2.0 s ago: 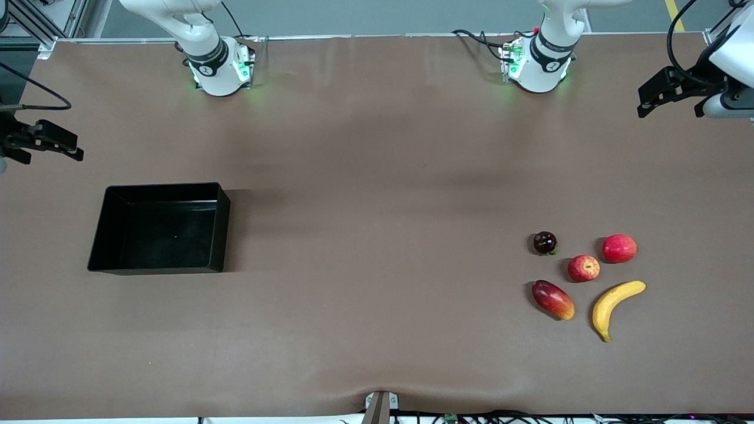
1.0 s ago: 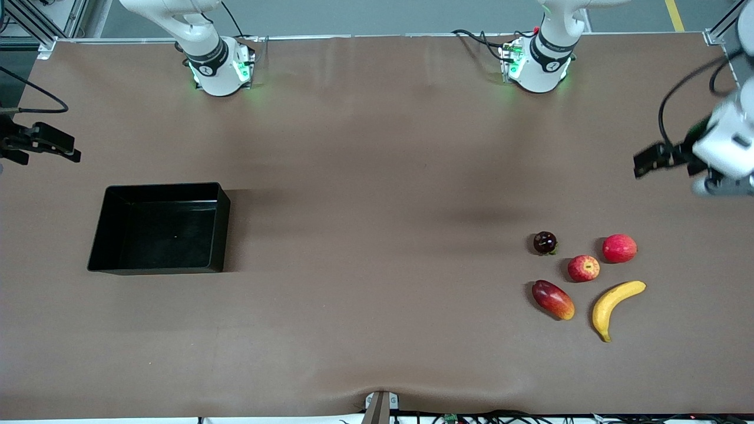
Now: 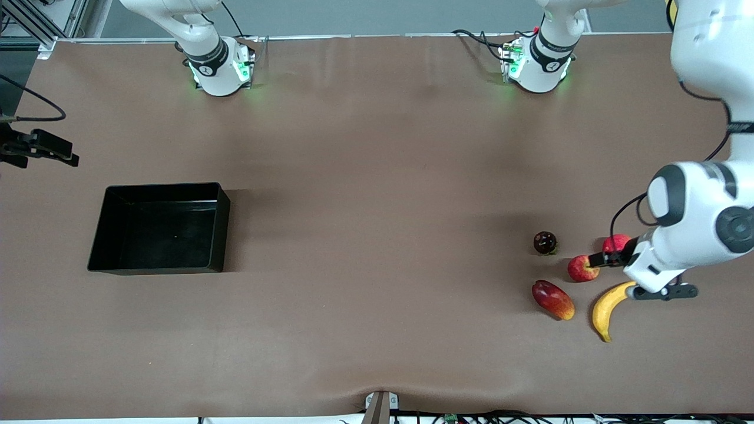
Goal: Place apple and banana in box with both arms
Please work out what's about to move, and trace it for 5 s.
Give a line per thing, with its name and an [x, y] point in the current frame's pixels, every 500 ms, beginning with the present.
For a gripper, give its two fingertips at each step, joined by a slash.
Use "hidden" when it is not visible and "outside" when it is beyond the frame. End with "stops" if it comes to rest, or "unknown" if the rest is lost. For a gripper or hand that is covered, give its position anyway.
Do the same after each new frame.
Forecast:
black box: [160, 228] [160, 228] [161, 228] [162, 227] [164, 226] [182, 223] [259, 216] [336, 208] [390, 204] [403, 209] [403, 210]
red-yellow apple: [583, 269] [583, 269] [584, 268] [589, 265] [595, 262] [598, 260] [594, 257] [590, 254] [586, 253] [582, 252] [574, 249]
robot's left gripper: [593, 265]/[629, 263] [578, 278]/[611, 277] [571, 273]/[603, 272] [570, 270]/[594, 270] [574, 269]/[598, 269] [588, 260]/[614, 259] [586, 258]/[613, 257] [577, 255]/[605, 255] [574, 255]/[601, 255] [573, 254]/[600, 254] [548, 249]/[575, 247]
robot's right gripper: [28, 164]/[75, 162] [45, 208]/[88, 209] [43, 237]/[82, 237] [73, 243]/[104, 243] [100, 236]/[105, 236] [108, 230]/[110, 230] [180, 225]/[182, 226] [272, 215]/[274, 215] [336, 212]/[338, 212] [341, 213]/[350, 214] [302, 209]/[334, 213]

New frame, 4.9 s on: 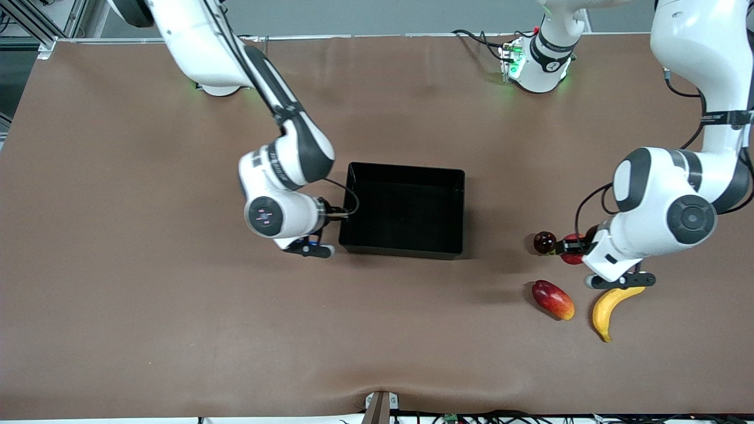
red-yellow apple: [574, 249] hidden hidden hidden hidden hidden hidden hidden [425, 198] stops
robot's left gripper: [559, 251]/[586, 250] [509, 239]/[536, 236] [461, 210]/[488, 209] [441, 200]/[467, 199] [418, 200]/[441, 198] [418, 201]/[441, 198] [419, 202]/[441, 198] [412, 202]/[438, 198] [419, 211]/[452, 205] [511, 249]/[549, 247] [573, 265]/[613, 274]
robot's right gripper: [322, 209]/[347, 212] [242, 209]/[276, 218] [136, 201]/[176, 213] [68, 182]/[110, 193] [51, 176]/[96, 180] [39, 167]/[81, 167] [50, 153]/[94, 151] [40, 144]/[88, 143] [32, 151]/[82, 151] stops

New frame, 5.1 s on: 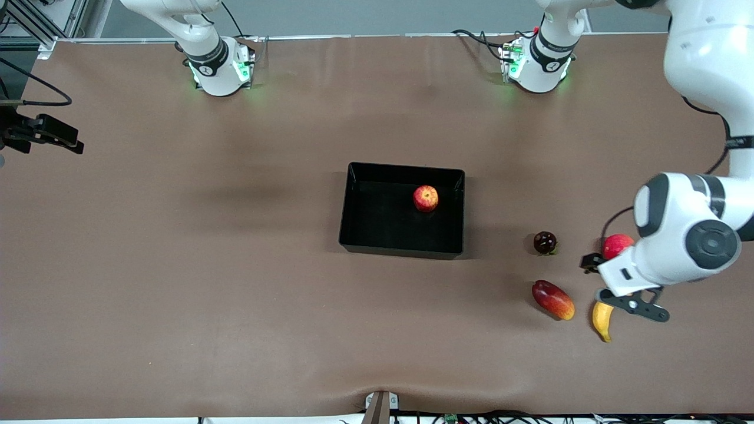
yellow banana: [614, 307] [614, 307] [614, 307] [615, 308] [623, 316] [611, 311] [542, 279] [445, 227] [406, 200] [391, 207] [386, 210]
robot's left gripper: [588, 271]/[627, 284] [600, 283]/[632, 302] [600, 288]/[627, 306] [603, 295]/[618, 306] [617, 303]/[628, 313] [609, 298]/[620, 310] [530, 265]/[544, 272] [427, 210]/[440, 213] [390, 189]/[402, 192] [375, 201]/[387, 203] [369, 205]/[380, 207]

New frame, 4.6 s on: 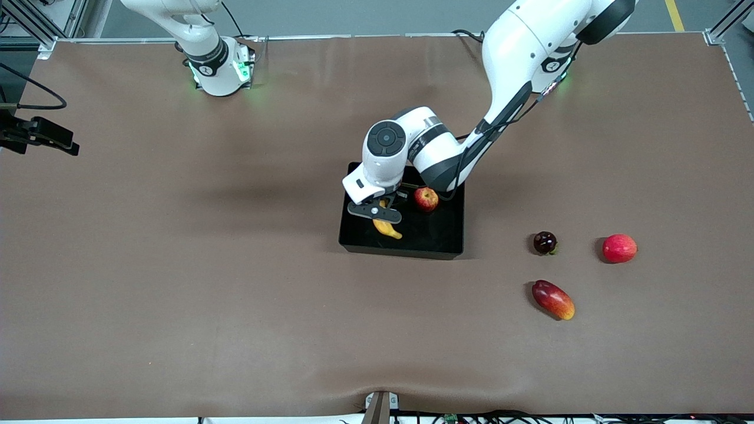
robot's left gripper: [373, 202]/[385, 204] [369, 206]/[380, 209] [371, 210]/[383, 212] [369, 220]/[399, 227] [445, 249]/[485, 247] [574, 254]/[620, 250] [632, 229]/[678, 222] [654, 189]/[703, 180] [643, 158]/[691, 149] [631, 130]/[680, 125] [637, 118]/[688, 113]

